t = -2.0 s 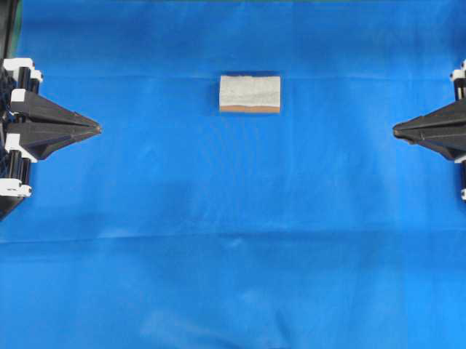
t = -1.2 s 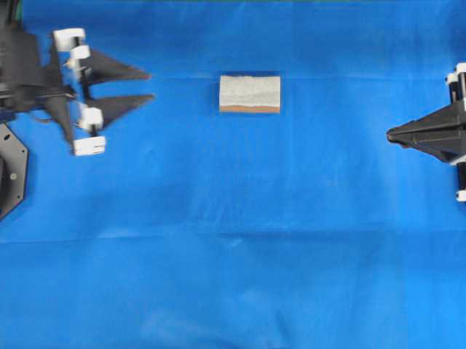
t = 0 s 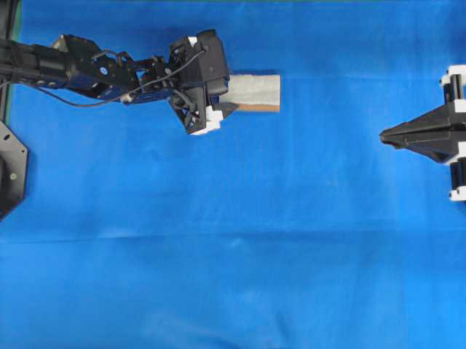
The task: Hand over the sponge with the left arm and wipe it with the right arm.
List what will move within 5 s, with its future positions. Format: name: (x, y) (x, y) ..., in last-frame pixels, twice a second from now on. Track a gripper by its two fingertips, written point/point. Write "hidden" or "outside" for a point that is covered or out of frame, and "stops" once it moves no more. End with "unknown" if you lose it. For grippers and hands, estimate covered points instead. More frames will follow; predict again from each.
grey and orange sponge: (250, 94) (252, 90) (256, 103) (256, 130) (255, 143) (254, 142) (251, 142) (249, 143) (248, 142) (251, 141) (252, 141)
robot's left gripper: (234, 68)/(243, 112) (234, 69)/(244, 108) (241, 82)/(245, 104) (239, 126)/(241, 149) (238, 126)/(241, 150) (238, 125)/(240, 148) (234, 126)/(236, 150) (234, 126)/(236, 149) (237, 127)/(239, 146) (224, 108)/(227, 159) (185, 94)/(187, 149)
robot's right gripper: (388, 147)/(387, 130) (386, 146)/(385, 130) (385, 143)/(385, 126) (377, 133)/(377, 118) (355, 137)/(354, 121) (288, 179)/(287, 123) (256, 166)/(262, 114) (253, 167)/(259, 117) (258, 150)/(260, 129) (263, 151)/(265, 130) (266, 153)/(268, 131)

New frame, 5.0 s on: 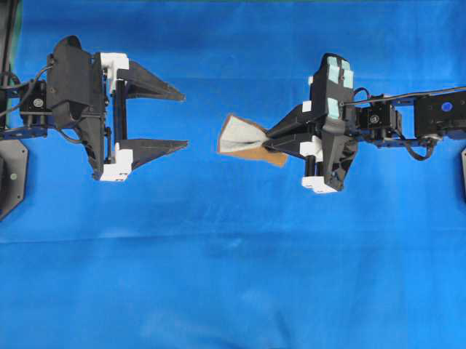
grey and orange sponge: (252, 141) (251, 176) (253, 190) (256, 152) (257, 131) (254, 174) (258, 201) (264, 132) (265, 133) (257, 187) (254, 179)
robot's right gripper: (266, 152)/(268, 131) (262, 185)/(262, 165) (263, 201)/(264, 182) (264, 153)/(266, 135) (267, 128)/(271, 110) (264, 200)/(264, 182) (267, 223)/(266, 204) (275, 132)/(279, 115) (274, 125)/(278, 108) (265, 222)/(264, 203) (265, 176)/(266, 158)

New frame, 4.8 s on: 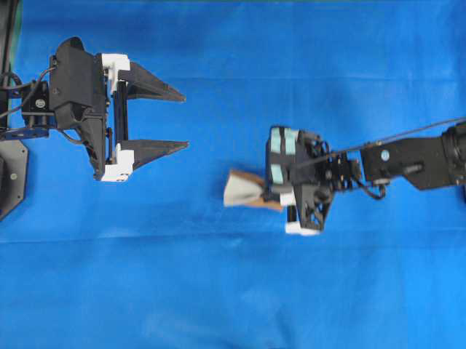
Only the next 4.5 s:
grey and orange sponge: (253, 190) (256, 163) (258, 136) stops
robot's left gripper: (185, 95)/(187, 150) (185, 95)/(187, 150) (185, 95)/(187, 150) (185, 95)/(187, 150) (184, 95)/(187, 150) (184, 95)/(187, 150) (180, 92)/(182, 148) (115, 84)/(114, 144) (62, 93)/(59, 152) (52, 103)/(49, 159)
robot's right gripper: (262, 206)/(262, 188) (268, 144)/(271, 127) (268, 139)/(271, 122) (264, 149)/(269, 120) (267, 150)/(275, 105) (276, 156)/(281, 106) (280, 152)/(285, 100) (345, 139)/(351, 83) (409, 143)/(415, 86) (420, 150)/(425, 97)

